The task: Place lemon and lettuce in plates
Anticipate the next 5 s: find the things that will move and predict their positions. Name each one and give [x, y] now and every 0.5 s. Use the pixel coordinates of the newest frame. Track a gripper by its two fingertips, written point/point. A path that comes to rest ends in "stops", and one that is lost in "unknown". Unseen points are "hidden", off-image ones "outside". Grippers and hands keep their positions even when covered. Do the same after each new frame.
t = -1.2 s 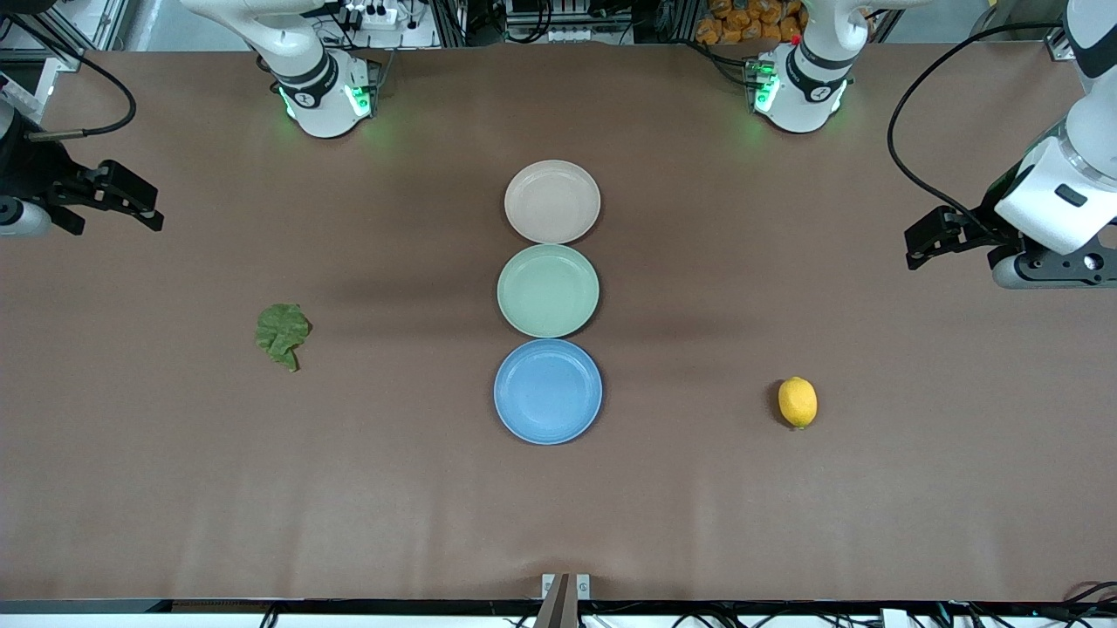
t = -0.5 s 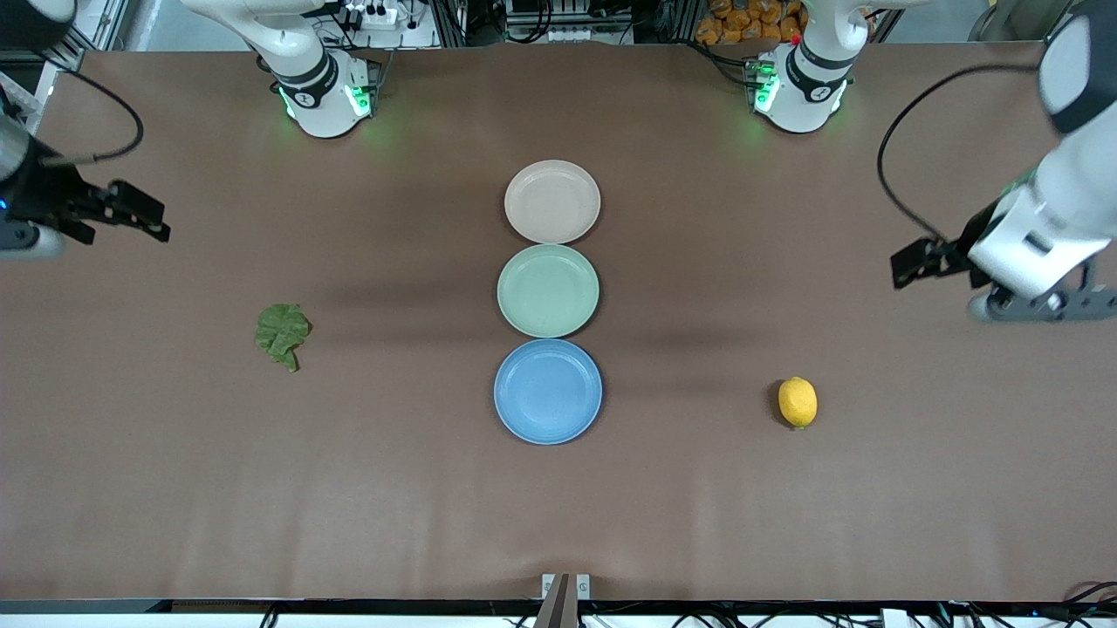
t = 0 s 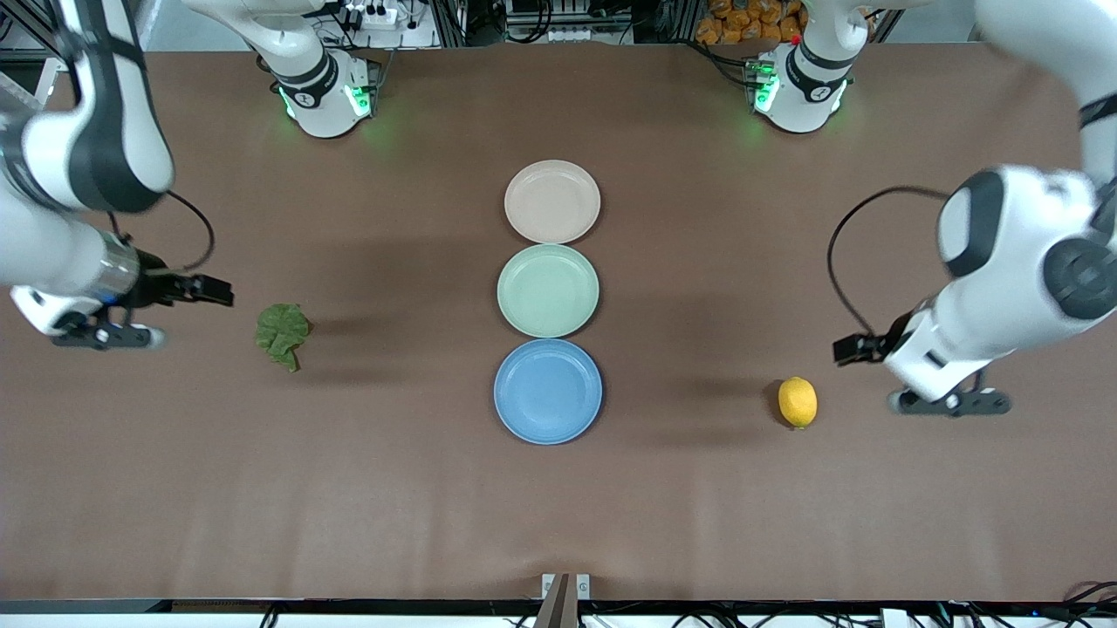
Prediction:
yellow lemon: [798, 403] [798, 403] [798, 403] [797, 403] [776, 409] [664, 393] [618, 383] [572, 372] stops
green lettuce leaf: [283, 333] [283, 333] [283, 333] [283, 333] [284, 333] [289, 329] [340, 304] [390, 279] [475, 239] [530, 210] [546, 211]
robot's left gripper: [843, 359]/[903, 359] [795, 390]/[847, 391] [781, 406]/[829, 407] [774, 405]/[815, 406] [764, 415]/[797, 418] [648, 396]/[683, 399] [572, 384]/[605, 390] [550, 368]/[581, 374] [552, 370]/[585, 377] [544, 370]/[590, 380] [593, 397]/[647, 402]
robot's right gripper: [173, 300]/[228, 300] [214, 325]/[262, 328] [249, 324]/[292, 326] [267, 329]/[307, 331] [279, 331]/[295, 331] [285, 326]/[287, 326] [310, 307]/[311, 307] [390, 270]/[391, 271] [475, 228]/[477, 228] [519, 199]/[521, 199] [534, 198]/[545, 202]

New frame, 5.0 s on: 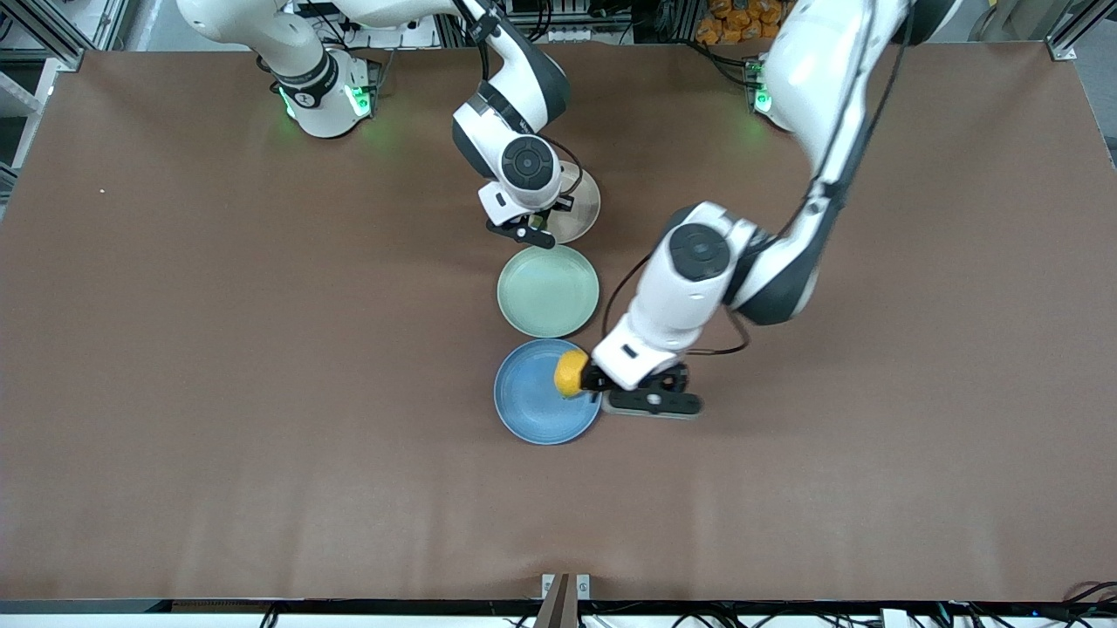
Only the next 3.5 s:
robot's left gripper: [593, 397]/[647, 402] [725, 371]/[790, 375] [802, 316]/[870, 315] [866, 294]/[936, 291] [889, 282]/[962, 278] [900, 267]/[975, 266] [898, 251]/[972, 251] [903, 253]/[977, 253]
robot's right gripper: [534, 198]/[545, 202] [526, 202]/[570, 215] [455, 261]/[502, 279] [313, 318]/[363, 332] [167, 315]/[223, 322] [61, 236]/[132, 240] [67, 243]/[140, 242] [74, 251]/[145, 251]

